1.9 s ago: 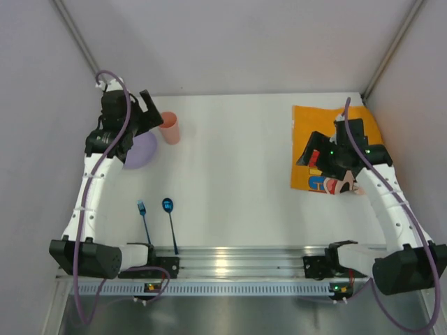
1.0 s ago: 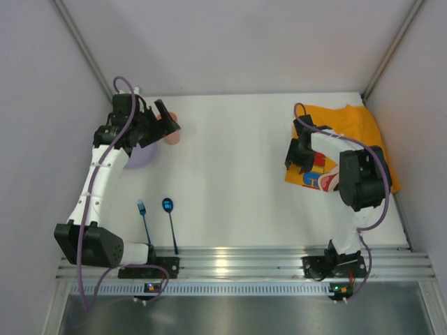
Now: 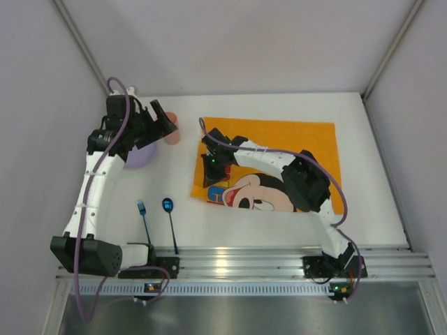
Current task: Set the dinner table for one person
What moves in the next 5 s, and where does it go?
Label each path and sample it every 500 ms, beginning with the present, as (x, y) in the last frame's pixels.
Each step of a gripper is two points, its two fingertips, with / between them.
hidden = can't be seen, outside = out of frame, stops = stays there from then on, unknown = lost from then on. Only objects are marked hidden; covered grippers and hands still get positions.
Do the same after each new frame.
orange Mickey Mouse placemat: (269, 165) (263, 166) (263, 166) (262, 166) (260, 169) stops
pink cup: (168, 128) (168, 128) (168, 128) (168, 128) (168, 128) (168, 128) (169, 128) (170, 128) (177, 125) (233, 139) (253, 160)
robot's left gripper: (156, 137)/(175, 127) (168, 148)/(190, 141) (194, 178)/(216, 176) (195, 189)/(216, 186) (186, 208)/(207, 203) (166, 145)/(190, 135) (147, 136)/(166, 127) (153, 130)/(162, 125) (166, 130)/(168, 129) (224, 138)/(226, 138) (241, 157)/(243, 157)
robot's right gripper: (205, 185)/(205, 185) (212, 179)/(233, 177) (280, 189)/(281, 189) (287, 201)/(287, 201) (286, 196)/(286, 196) (279, 196)/(294, 197) (283, 194)/(302, 196) (286, 192)/(306, 195) (278, 172)/(297, 175) (244, 140)/(263, 142) (251, 159)/(266, 159)

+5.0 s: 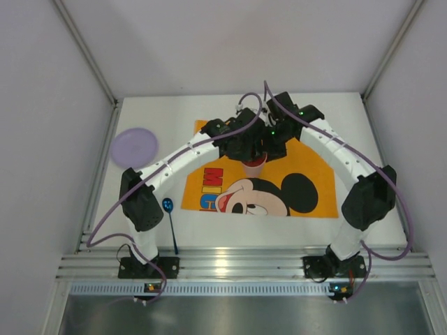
pink cup: (254, 161) (257, 162) (293, 141) (308, 127) (309, 131) (310, 134) stops
purple plate: (134, 148) (134, 148) (134, 148) (134, 148) (134, 148) (134, 148) (136, 147) (143, 143) (169, 138) (229, 149) (256, 162)
robot's left gripper: (242, 158)/(244, 158) (232, 154)/(255, 157) (191, 134)/(214, 127) (144, 146)/(165, 135) (120, 162)/(138, 147) (110, 171)/(125, 154) (116, 174)/(128, 159) (124, 156)/(124, 156) (149, 148)/(149, 148) (207, 150)/(207, 150) (237, 165)/(237, 165)
robot's right gripper: (252, 160)/(265, 160) (269, 160)/(271, 160) (273, 137)/(275, 137) (317, 131)/(319, 131) (312, 141)/(322, 144) (313, 126)/(337, 134) (319, 157)/(345, 166) (320, 162)/(346, 172) (317, 159)/(343, 169) (315, 171)/(340, 182) (313, 176)/(339, 186)

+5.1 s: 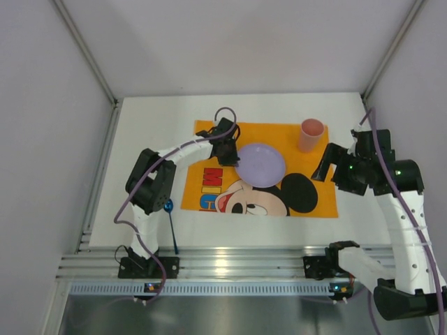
orange Mickey Mouse placemat: (260, 169) (260, 169) (260, 169) (260, 169) (254, 170) (251, 172) stops
pink cup: (311, 135) (311, 135) (311, 135) (311, 135) (300, 133) (296, 133) stops
purple plate: (260, 165) (258, 166) (258, 166) (258, 166) (252, 168) (249, 169) stops
blue spoon: (171, 223) (171, 223) (171, 223) (171, 223) (171, 223) (171, 223) (171, 223) (171, 223) (171, 223) (171, 219) (176, 189)
robot's left gripper: (237, 165)/(237, 165) (212, 154)/(224, 151) (184, 151)/(192, 147) (196, 148)/(196, 148) (188, 153)/(188, 153) (170, 163)/(183, 157) (158, 180)/(172, 172) (168, 221)/(179, 214) (166, 224)/(173, 219) (171, 215)/(171, 215) (170, 182)/(170, 182)
robot's right gripper: (313, 177)/(339, 186) (313, 177)/(339, 186) (310, 176)/(336, 185) (309, 175)/(334, 184) (308, 174)/(333, 183) (306, 179)/(331, 187) (302, 181)/(326, 189) (297, 195)/(322, 199) (298, 198)/(324, 200) (298, 196)/(325, 196) (292, 193)/(319, 193)

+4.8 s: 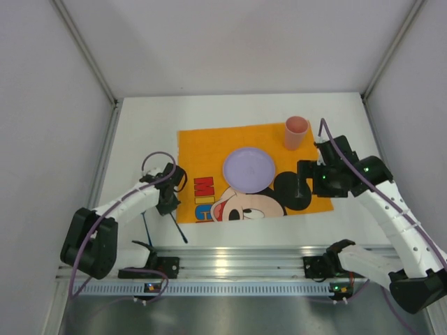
blue spoon: (172, 216) (182, 159) (213, 138) (226, 130) (239, 125) (272, 155) (287, 175) (289, 180) stops
robot's left gripper: (169, 211)/(169, 211) (177, 153)/(177, 153) (211, 130)/(211, 130) (224, 124)/(224, 124) (219, 128)/(237, 121) (177, 148)/(197, 138) (144, 174)/(164, 163) (133, 185)/(152, 174) (133, 204)/(149, 193) (142, 211)/(155, 201) (142, 210)/(153, 202)
robot's right gripper: (297, 194)/(324, 194) (276, 191)/(298, 190) (245, 165)/(259, 167) (226, 157)/(237, 158) (231, 157)/(232, 157) (276, 184)/(277, 185) (289, 203)/(289, 203) (285, 202)/(293, 203) (286, 186)/(304, 189) (290, 189)/(308, 193) (291, 191)/(309, 195)

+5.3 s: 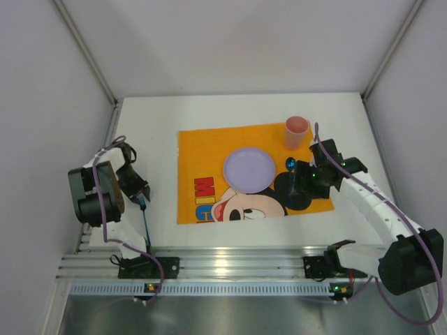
blue fork: (145, 220) (149, 194) (146, 160) (145, 152) (147, 151) (153, 150) (171, 157) (203, 170) stops
robot's left gripper: (142, 205)/(148, 201) (142, 189)/(145, 187) (145, 143)/(149, 140) (139, 146)/(151, 140) (144, 151)/(151, 147) (147, 145)/(147, 145) (182, 148)/(182, 148) (202, 164)/(202, 164) (193, 165)/(214, 161) (164, 134)/(189, 126) (158, 171)/(182, 164)
robot's right gripper: (291, 193)/(309, 196) (290, 191)/(308, 195) (289, 184)/(306, 188) (291, 183)/(308, 187) (295, 185)/(313, 189) (295, 185)/(313, 190) (295, 183)/(313, 187) (298, 188)/(316, 191) (298, 193)/(317, 196) (302, 185)/(327, 188) (314, 193)/(338, 197)

